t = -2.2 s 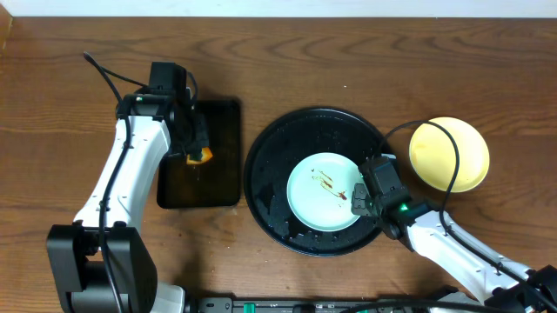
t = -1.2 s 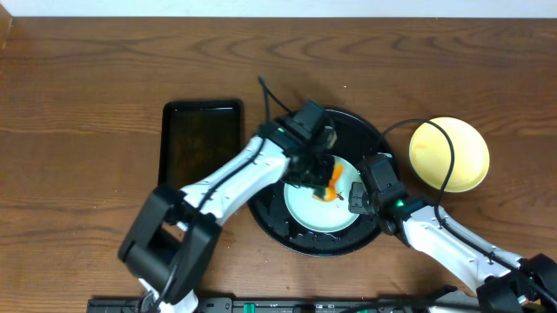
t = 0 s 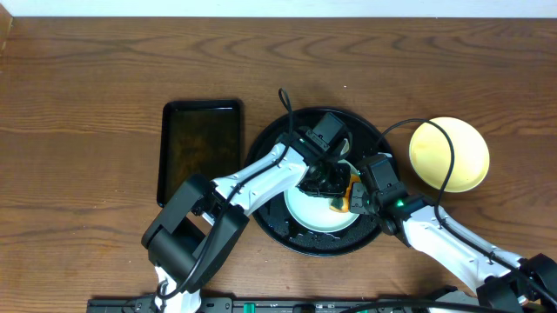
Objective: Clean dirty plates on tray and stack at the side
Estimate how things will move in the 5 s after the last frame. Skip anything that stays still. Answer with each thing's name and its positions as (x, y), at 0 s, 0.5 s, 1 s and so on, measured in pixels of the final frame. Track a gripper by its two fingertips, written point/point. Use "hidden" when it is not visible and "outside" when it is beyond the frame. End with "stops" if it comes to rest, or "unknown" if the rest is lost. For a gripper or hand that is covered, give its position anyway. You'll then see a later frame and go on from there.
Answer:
orange and green sponge: (344, 193) (341, 198) (313, 178) (307, 183) (314, 190) (284, 174) (254, 157) (228, 146) (219, 154) (209, 162) (202, 168)
robot's left gripper: (342, 194)/(343, 194) (339, 199)/(341, 199) (305, 176)/(307, 176) (304, 172)/(306, 173) (323, 196)/(325, 196) (294, 171)/(295, 171) (282, 161)/(284, 161) (214, 138)/(216, 138) (209, 158)/(210, 158) (193, 166)/(194, 166) (200, 163)/(201, 163)

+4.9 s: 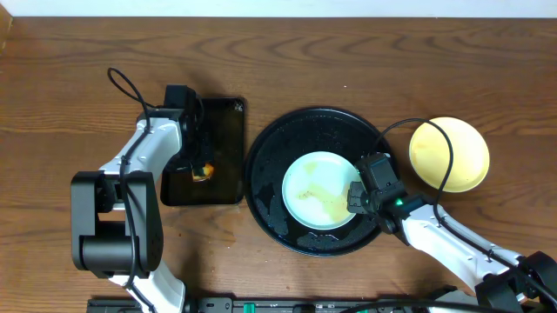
orange and green sponge: (202, 169) (203, 167) (205, 164) (208, 161) (210, 156) stops
robot's left gripper: (195, 164)/(197, 163) (197, 162)/(199, 162) (203, 144)/(207, 144) (195, 151)/(213, 151) (191, 165)/(211, 162) stops
robot's right gripper: (360, 194)/(360, 194) (360, 194)/(360, 194) (360, 194)/(360, 194) (359, 194)/(360, 194) (359, 194)/(359, 195) (360, 189)/(360, 189) (358, 176)/(358, 176) (348, 178)/(365, 176) (343, 184)/(367, 181) (354, 180)/(354, 180) (362, 162)/(362, 162)

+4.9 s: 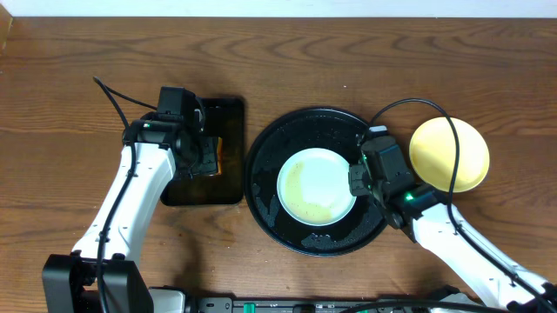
pale green plate: (317, 187) (317, 187) (317, 187) (320, 182) (330, 171) (350, 159) (370, 159) (372, 166) stops
robot's right gripper: (361, 163)/(361, 163) (362, 172)/(362, 172) (352, 172)/(357, 172) (351, 181)/(351, 181) (370, 155)/(370, 155) (387, 134)/(387, 134) (376, 126)/(376, 126) (373, 135)/(375, 135) (398, 148)/(434, 156) (413, 169)/(421, 171) (403, 173)/(422, 179)

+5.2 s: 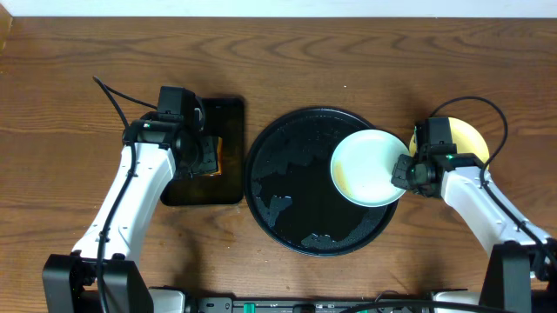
pale green plate: (371, 168) (367, 160) (366, 150) (358, 147) (380, 143) (420, 139) (448, 142) (442, 149) stops
robot's left gripper: (193, 166)/(212, 163) (193, 166)/(212, 163) (193, 166)/(212, 163) (193, 165)/(212, 162) (193, 165)/(212, 162) (193, 165)/(212, 162) (193, 165)/(212, 162) (192, 166)/(214, 162) (186, 174)/(218, 168) (179, 202)/(214, 197) (160, 200)/(199, 198)
robot's right gripper: (400, 176)/(411, 180) (401, 173)/(401, 173) (406, 145)/(406, 145) (391, 134)/(391, 134) (396, 131)/(396, 131) (447, 132)/(447, 132) (494, 155)/(494, 155) (469, 154)/(480, 161) (387, 168)/(426, 176) (391, 184)/(434, 189) (404, 194)/(451, 197)

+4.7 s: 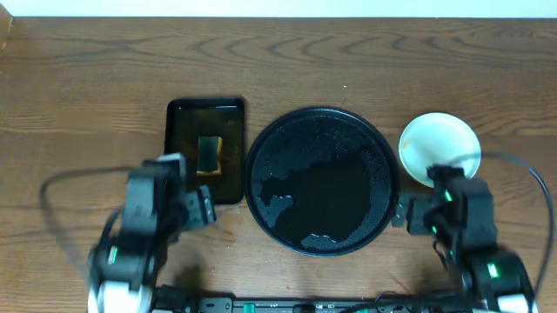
robot's left gripper: (175, 199)/(210, 194) (159, 201)/(198, 198) (159, 201)/(198, 198) (159, 201)/(198, 198) (159, 201)/(198, 199) (159, 201)/(198, 199) (159, 201)/(198, 199) (157, 207)/(196, 203) (157, 193)/(193, 188) (158, 178)/(195, 177) (157, 178)/(195, 177)
robot's right gripper: (394, 194)/(439, 196) (403, 201)/(450, 204) (403, 211)/(449, 214) (409, 199)/(458, 200) (407, 176)/(455, 173) (402, 180)/(449, 176) stops

